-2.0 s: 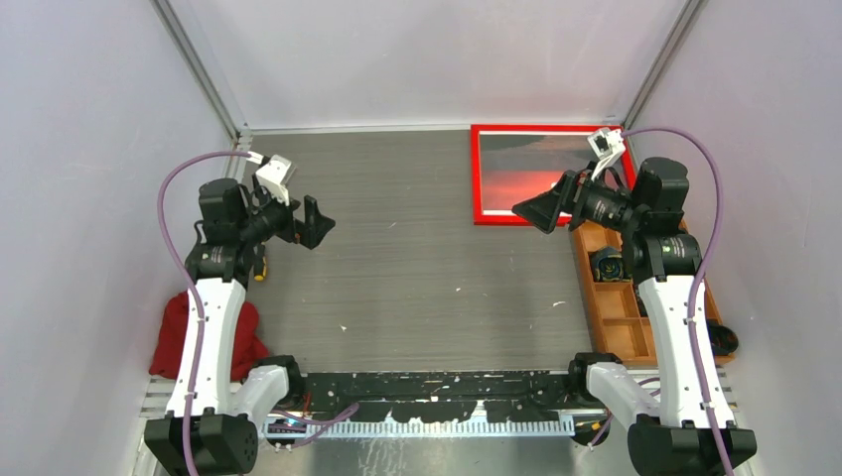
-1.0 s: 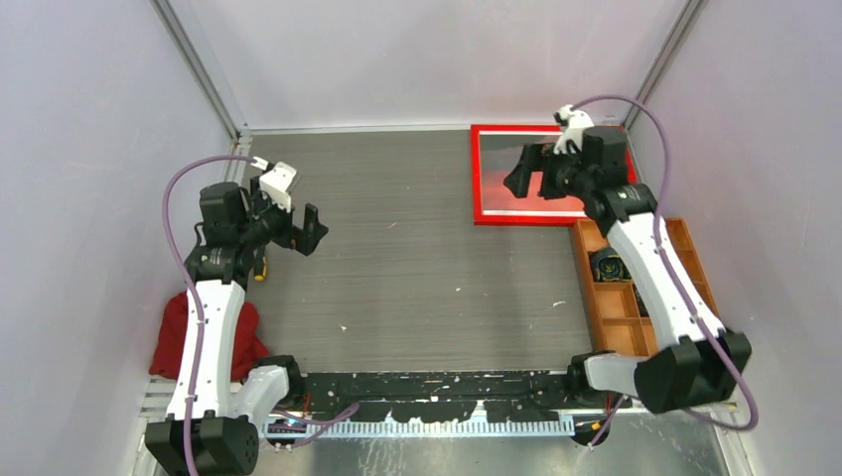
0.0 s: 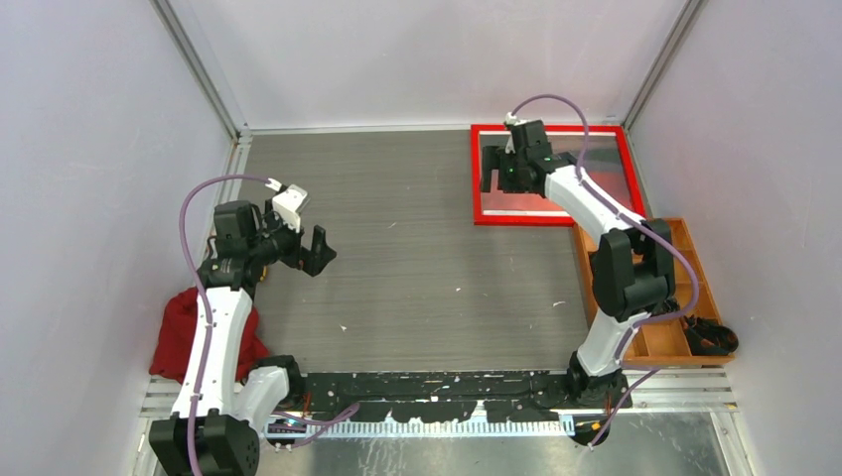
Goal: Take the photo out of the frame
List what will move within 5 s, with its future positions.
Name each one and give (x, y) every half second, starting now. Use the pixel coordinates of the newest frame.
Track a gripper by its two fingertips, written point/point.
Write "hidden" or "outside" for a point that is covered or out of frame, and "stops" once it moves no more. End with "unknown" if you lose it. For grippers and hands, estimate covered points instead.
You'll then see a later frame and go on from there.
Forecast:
red picture frame: (554, 175) (554, 175) (554, 175) (554, 175) (554, 175) (554, 175) (512, 186) (487, 193) (480, 196) stops
robot's left gripper: (304, 232)/(335, 251) (303, 233)/(335, 252) (304, 232)/(335, 252) (304, 233)/(335, 252) (305, 233)/(335, 252) (305, 233)/(336, 252) (306, 233)/(336, 253) (306, 233)/(336, 253) (330, 234)/(356, 259) (409, 223)/(425, 261) (446, 229)/(457, 264)
robot's right gripper: (482, 188)/(515, 188) (467, 206)/(493, 203) (468, 213)/(491, 210) (468, 216)/(488, 214) (465, 216)/(489, 212) (471, 216)/(485, 213) (450, 231)/(457, 228) (411, 263)/(426, 250) (459, 218)/(482, 199) (515, 197)/(549, 177) (527, 215)/(561, 202)

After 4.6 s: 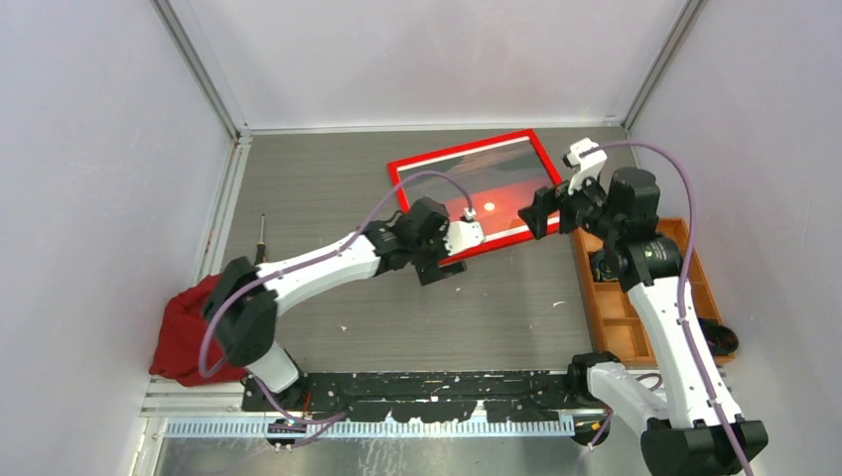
red picture frame: (480, 196) (480, 196) (480, 196) (480, 196) (479, 196) (473, 199) (470, 199) (467, 199) (466, 198) (455, 194) (450, 194)
robot's left gripper: (425, 231)/(438, 268) (447, 233)/(456, 265) (444, 244)/(451, 268) (443, 248)/(448, 264) (444, 254)/(446, 261) (434, 253)/(437, 261) (431, 245)/(434, 253) stops
robot's right gripper: (522, 210)/(557, 191) (526, 215)/(561, 202) (524, 217)/(558, 203) (522, 221)/(554, 206) (516, 236)/(544, 216) (513, 245)/(537, 222) (503, 268)/(522, 238) (502, 273)/(516, 236) (499, 274)/(504, 237) (495, 258)/(499, 225) (494, 244)/(502, 212)

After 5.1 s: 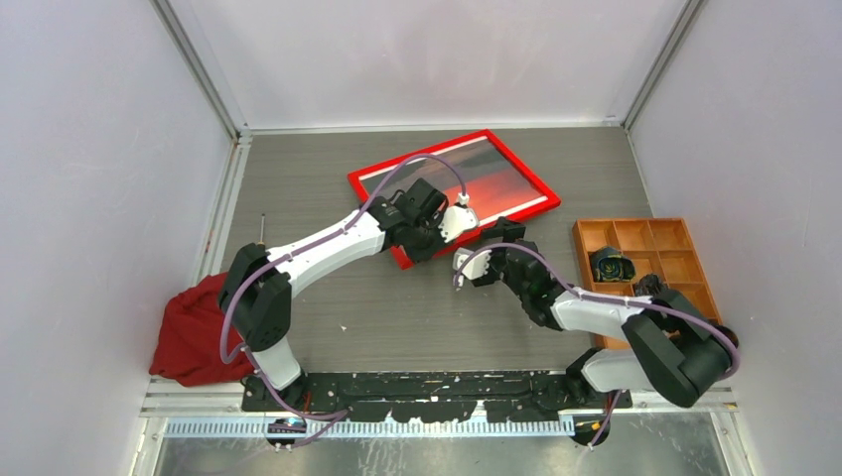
red picture frame: (450, 195) (450, 195) (449, 197) (450, 197) (454, 193) (439, 162) (438, 151) (445, 148) (449, 155) (444, 186) (435, 207)
robot's left gripper: (426, 249)/(429, 257) (426, 250)/(429, 258) (425, 252)/(428, 259) (418, 236)/(427, 257) (349, 175)/(381, 207) (275, 212)/(314, 223) (276, 219)/(315, 230) (282, 221)/(320, 233) stops
robot's right gripper: (493, 249)/(499, 217) (487, 245)/(490, 217) (485, 228)/(485, 222) (484, 227)/(485, 220) (485, 222)/(486, 214) (481, 194)/(486, 184) (475, 175)/(483, 166) (476, 168)/(484, 161) (489, 162)/(496, 161) (487, 180)/(492, 183) (482, 200)/(487, 205)

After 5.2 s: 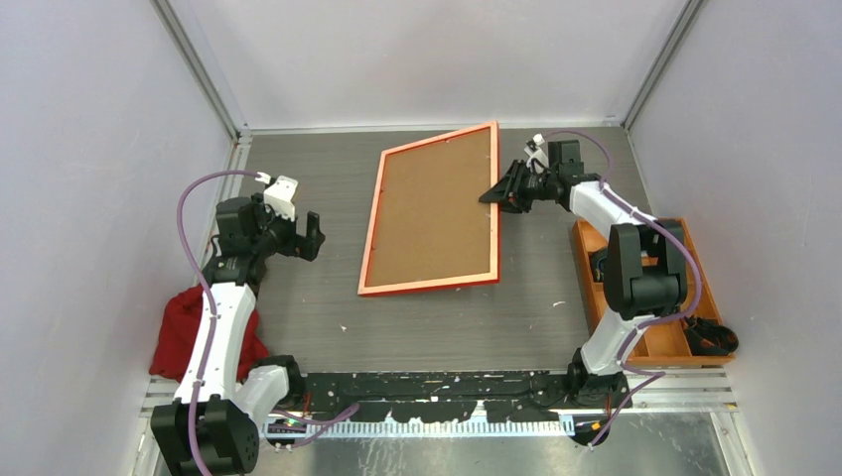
black and yellow screwdriver: (261, 250) (261, 250) (261, 250) (261, 250) (261, 250) (261, 250) (261, 250) (261, 250) (270, 247) (296, 216) (376, 198)
robot's left gripper: (287, 222)/(323, 235) (288, 224)/(324, 236) (288, 224)/(324, 236) (289, 223)/(324, 236) (271, 223)/(310, 234) (246, 249)/(285, 254) (244, 266)/(280, 266) (252, 270)/(277, 268) (265, 267)/(272, 267) (278, 236)/(286, 237) (356, 225)/(362, 230)
robot's right gripper: (481, 201)/(485, 206) (484, 204)/(492, 212) (489, 201)/(501, 214) (492, 203)/(511, 217) (495, 193)/(518, 207) (500, 190)/(524, 203) (503, 190)/(526, 203) (503, 191)/(525, 205) (502, 190)/(525, 203) (498, 178)/(516, 189) (468, 199)/(476, 192)

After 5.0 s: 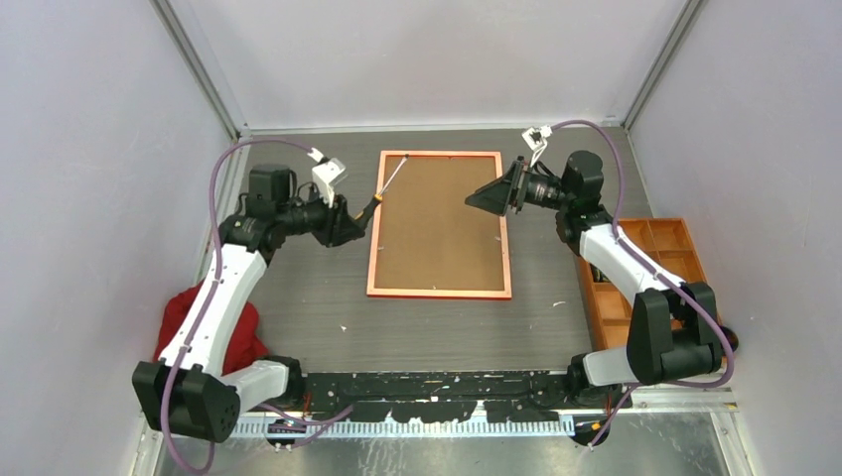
black and yellow screwdriver: (378, 197) (417, 192) (427, 189) (433, 193) (438, 198) (439, 200) (442, 207) (439, 230) (431, 257) (425, 267) (422, 262)
robot's left gripper: (357, 224)/(363, 230) (402, 222)/(406, 225) (416, 220)/(419, 222) (417, 222)/(421, 224) (424, 229)/(427, 232) (427, 233)/(430, 236) (407, 212)/(418, 224) (399, 203)/(410, 219) (411, 215)/(418, 230) (415, 221)/(421, 232) (420, 226)/(420, 227)
robot's right gripper: (467, 199)/(476, 192) (461, 208)/(462, 194) (445, 210)/(449, 199) (429, 216)/(434, 208) (425, 218)/(430, 210) (426, 215)/(428, 212) (431, 220)/(431, 217) (435, 250)/(433, 246) (430, 275)/(427, 271) (424, 284)/(422, 282) (422, 284)/(420, 282)

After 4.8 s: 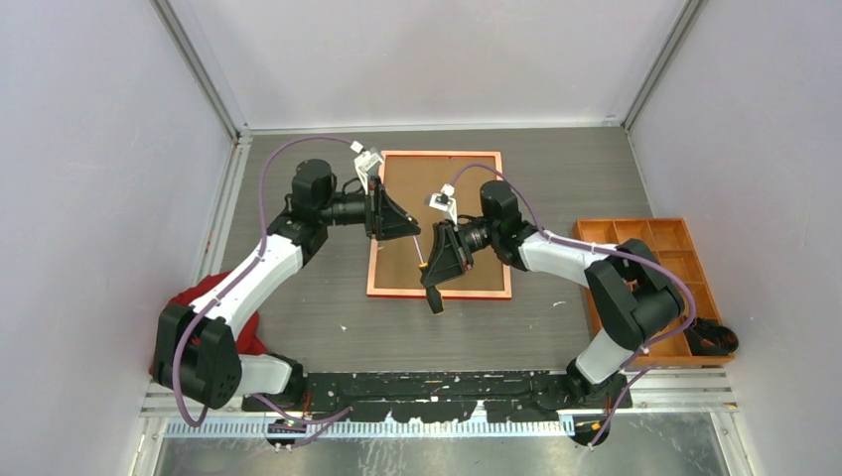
black and yellow screwdriver: (424, 267) (420, 257) (413, 241) (412, 238) (419, 235) (428, 242) (437, 251) (442, 260) (439, 259) (433, 241) (431, 220)
robot's left gripper: (418, 223)/(420, 229) (419, 224)/(419, 225) (403, 203)/(403, 203) (401, 200)/(401, 201) (393, 197)/(396, 198) (377, 176)/(389, 198) (407, 217)/(415, 245) (416, 232)/(422, 254) (422, 244)/(422, 246) (416, 236)/(417, 237) (410, 209)/(411, 209)
robot's right gripper: (424, 284)/(421, 282) (425, 282)/(416, 272) (424, 270)/(424, 257) (419, 281)/(419, 268) (425, 269)/(425, 262) (457, 276)/(457, 268) (465, 288)/(463, 279) (463, 291)/(461, 282) (459, 289)/(458, 279) (458, 284)/(455, 260) (463, 211)/(472, 207)

